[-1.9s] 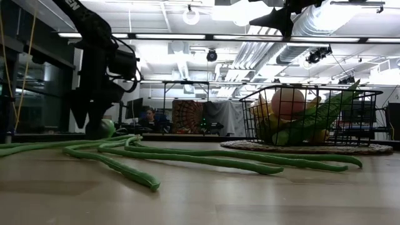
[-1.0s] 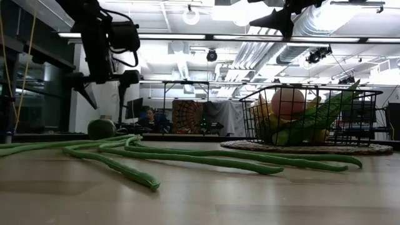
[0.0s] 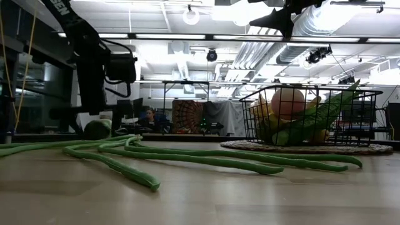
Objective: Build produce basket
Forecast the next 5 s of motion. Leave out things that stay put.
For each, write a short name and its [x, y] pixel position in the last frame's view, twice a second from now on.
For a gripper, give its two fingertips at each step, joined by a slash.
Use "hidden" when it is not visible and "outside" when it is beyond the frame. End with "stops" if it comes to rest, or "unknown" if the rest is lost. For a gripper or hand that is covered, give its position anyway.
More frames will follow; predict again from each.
dark green avocado: [97, 130] [116, 115] [135, 80] [154, 32] [172, 4] [182, 2] [185, 0] [187, 2] [189, 5] stops
robot's left gripper: [84, 140]/[111, 137] [91, 134]/[113, 132] [148, 42]/[151, 18] [150, 17]/outside [174, 20]/outside [186, 16]/outside [189, 14]/outside [189, 17]/outside [189, 20]/outside [189, 19]/outside [190, 26]/outside
robot's right gripper: [248, 4]/[249, 24] [247, 6]/[250, 26] [245, 4]/[248, 24] outside/[224, 9] [199, 9]/[195, 13] outside/[190, 2] outside outside/[191, 4] [198, 6]/[194, 13] stops

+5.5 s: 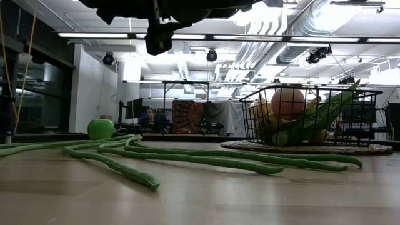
dark green avocado: [189, 7] [189, 7] [189, 7] [190, 2] [191, 1] [193, 4] [227, 17] [264, 29] [273, 15] [289, 15] [321, 56]
robot's left gripper: [190, 23]/outside [190, 23]/outside [190, 22]/outside [192, 14]/outside [193, 14]/outside [191, 21]/outside [187, 34]/[186, 0] [166, 15]/outside [161, 15]/outside [163, 12]/outside [162, 15]/outside
robot's right gripper: [197, 8]/[194, 16] [197, 8]/[194, 16] [198, 7]/[194, 15] outside/[191, 6] outside/[190, 2] outside/[192, 3] [226, 11]/[223, 14] [262, 30]/[263, 37] [278, 1]/[278, 20] outside/[277, 13] [307, 50]/[315, 56]

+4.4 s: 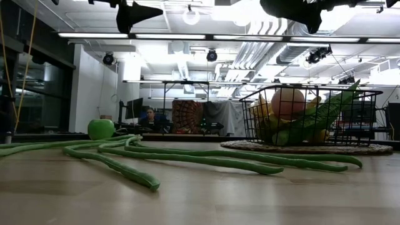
dark green avocado: [280, 4] [312, 45] [337, 77] [345, 89] [346, 92] stops
robot's left gripper: [163, 12]/outside [162, 15]/outside [162, 16]/outside [162, 16]/outside [162, 16]/outside [162, 16]/outside outside outside outside outside outside
robot's right gripper: outside/[277, 13] [288, 29]/[294, 39] [335, 85]/[350, 86] [334, 86]/[350, 88] [330, 86]/[353, 87] [315, 72]/[338, 76] [260, 1]/[266, 27] outside/[250, 19] outside/[251, 22] outside/[252, 26] [251, 3]/[253, 29]

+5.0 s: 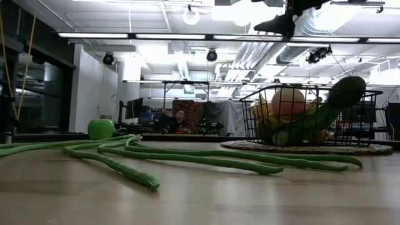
bunch of dark grapes: hidden hidden hidden [119, 33] [171, 13] [185, 12] [188, 16] [193, 16] [212, 25] [256, 46] [270, 67]
robot's left gripper: outside outside outside outside outside outside [174, 1]/[174, 1] outside [194, 5]/[194, 4] [248, 26]/[248, 26] [261, 49]/[262, 49]
robot's right gripper: [251, 3]/[253, 29] [251, 3]/[253, 29] [251, 3]/[253, 29] [251, 1]/[254, 30] outside/[250, 19] outside/[242, 16] outside/[240, 20] outside/[237, 10] outside/[237, 7] outside outside

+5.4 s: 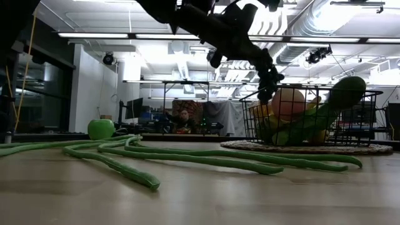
bunch of dark grapes: [267, 77] [265, 86] [263, 89] stops
robot's left gripper: [261, 58]/[261, 57] [260, 71]/[263, 70] [254, 76]/[266, 70] [229, 64]/[240, 61] [189, 12]/outside outside outside [128, 81]/[144, 74] [129, 124]/[146, 122] [124, 143]/[140, 143] [129, 144]/[136, 144]
robot's right gripper: outside outside outside outside outside outside outside outside outside/[241, 3] stops

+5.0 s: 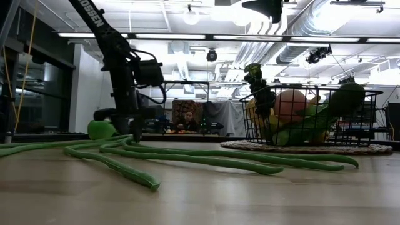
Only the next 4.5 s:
bundle of long green beans: [164, 156] [161, 153] [145, 125] [167, 103] [189, 81] [209, 63] [206, 50] [215, 34] [213, 29] [211, 23]
robot's left gripper: [129, 144]/[136, 144] [136, 139]/[138, 139] [164, 62]/[165, 61] outside outside outside outside outside outside outside
robot's right gripper: outside/[242, 5] outside/[242, 5] outside/[242, 6] outside/[239, 7] outside/[219, 17] outside/[204, 23] [196, 8]/[207, 31] [188, 6]/[195, 34] [184, 12]/[191, 41] [184, 13]/[191, 42]

